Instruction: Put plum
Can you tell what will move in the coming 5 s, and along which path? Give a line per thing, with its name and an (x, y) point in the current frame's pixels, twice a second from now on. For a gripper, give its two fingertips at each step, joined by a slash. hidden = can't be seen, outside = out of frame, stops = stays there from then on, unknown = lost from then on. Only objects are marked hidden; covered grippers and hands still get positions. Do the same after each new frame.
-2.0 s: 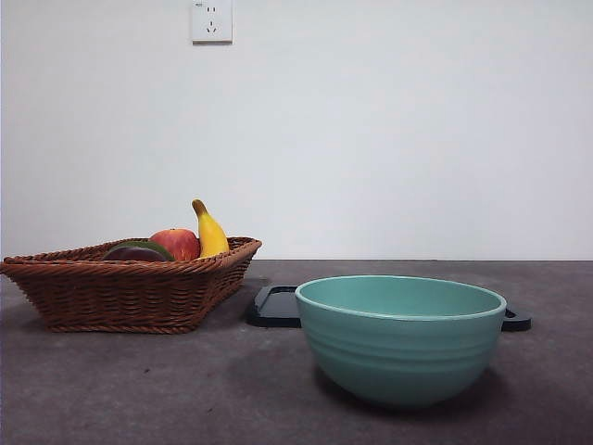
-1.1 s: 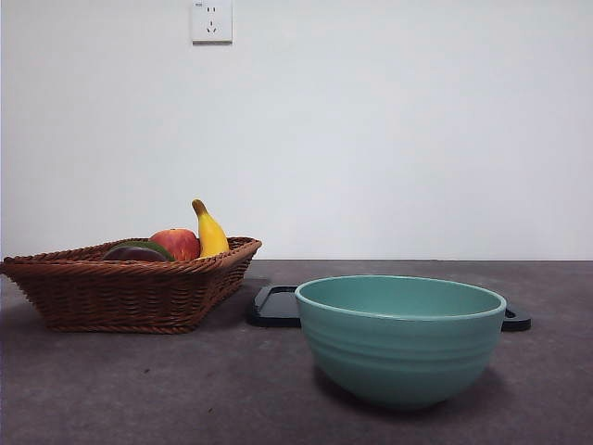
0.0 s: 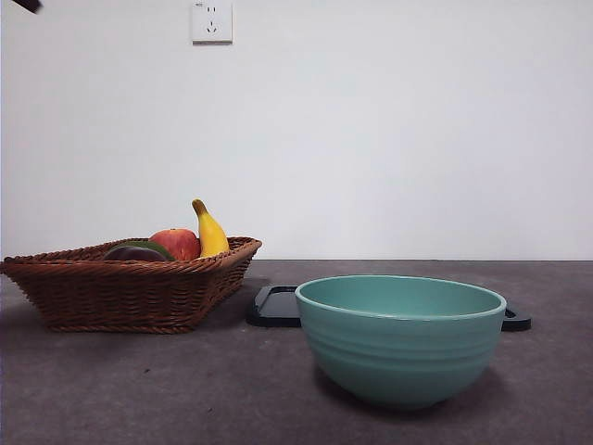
dark red plum: (137, 276) (137, 276) (137, 276) (138, 259) (200, 208) (347, 153) (398, 304) (399, 334) stops
left gripper: (0, 51)/(39, 10) (90, 130)/(159, 102) (108, 239)/(175, 235) (107, 259)/(169, 260) (166, 215)/(232, 208) (299, 173)/(384, 142) (352, 308)/(436, 325) (357, 314)/(442, 327) (325, 183)/(395, 164) (200, 78)/(256, 33) (98, 65)/(138, 2)
right gripper: outside outside outside outside outside outside outside outside outside (564, 6)/(591, 48) (545, 45)/(591, 83)

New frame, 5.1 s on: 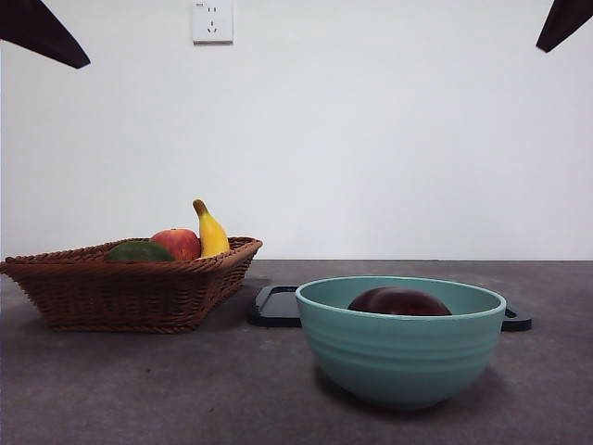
dark red plum: (399, 334) (399, 334) (399, 334) (391, 311) (352, 210) (361, 228) (365, 274) stops
teal ribbed bowl: (400, 340) (400, 340) (400, 340) (391, 317) (351, 214) (360, 233) (366, 279) stops
left gripper: (87, 65)/(125, 0) (86, 61)/(123, 0) (86, 61)/(123, 0) (86, 61)/(123, 0) (86, 61)/(123, 0) (86, 61)/(123, 0) (86, 61)/(123, 0) (86, 61)/(123, 0) (86, 61)/(123, 0) (88, 61)/(125, 0) (174, 34)/(213, 5)
right gripper: (542, 50)/(591, 88) (467, 185)/(526, 215) (429, 282)/(474, 292) (433, 289)/(447, 284) (394, 197)/(405, 192) (396, 220)/(405, 219) (404, 259)/(414, 259) (436, 78)/(471, 89) outside outside outside

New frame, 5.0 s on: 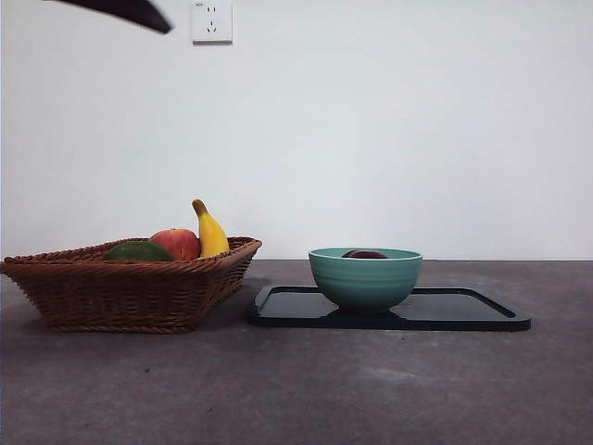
dark red plum: (365, 274) (365, 274) (365, 274) (365, 274) (351, 270) (356, 272) (348, 159) (183, 3) (128, 84) (123, 224) (133, 270)
left gripper: (170, 30)/(208, 0) (273, 141)/(320, 122) (341, 223)/(389, 222) (343, 253)/(388, 256) (337, 270)/(387, 272) (342, 272)/(386, 275) (334, 157)/(381, 158) outside (104, 85)/(166, 80) (105, 219)/(162, 225) (112, 272)/(168, 275)

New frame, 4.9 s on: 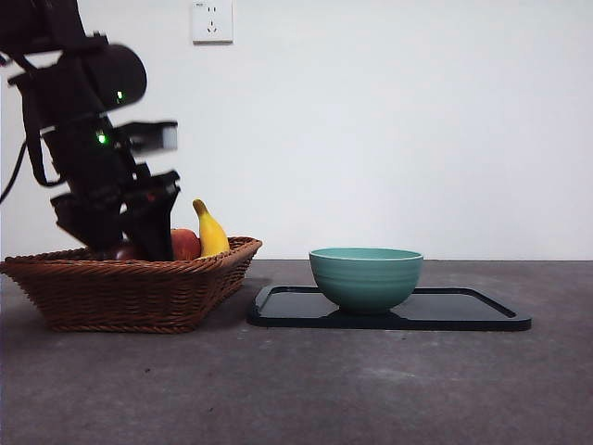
teal ribbed bowl: (366, 279) (366, 279) (366, 279) (366, 279) (366, 279) (366, 279) (365, 279) (363, 249) (372, 204) (394, 205) (406, 281)
left gripper: (113, 271)/(168, 274) (108, 274)/(171, 274) (119, 148)/(177, 123) (96, 70)/(148, 7) (88, 72)/(132, 0) stops
right gripper: outside outside outside (587, 17)/(591, 49) (521, 69)/(542, 93) (414, 168)/(450, 182) (396, 248)/(422, 254) (400, 238)/(409, 238) (411, 192)/(421, 192) (436, 193)/(448, 191) (447, 263)/(460, 258)

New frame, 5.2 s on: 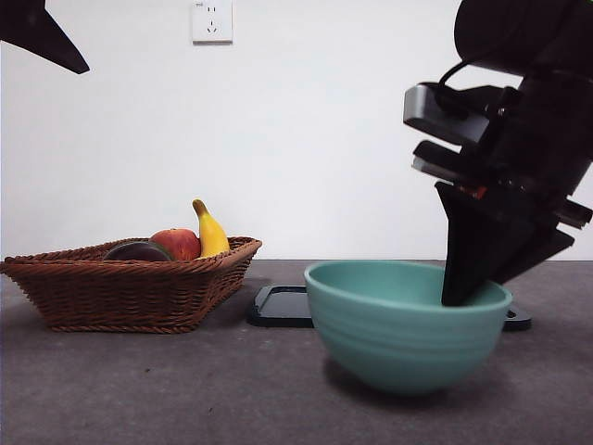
teal ribbed bowl: (408, 325) (390, 342) stops
left gripper: (87, 71)/(132, 0) (87, 71)/(132, 0) (87, 71)/(132, 0) (87, 71)/(132, 0) (87, 71)/(132, 0) (106, 34)/(113, 26) (106, 34)/(113, 26) (106, 34)/(113, 26) outside outside outside
right gripper: (448, 304)/(461, 298) (435, 319)/(452, 313) (414, 165)/(452, 177) (461, 8)/(494, 55) (468, 6)/(498, 53) (476, 24)/(485, 34) (471, 21)/(481, 31) (463, 18)/(473, 28) stops

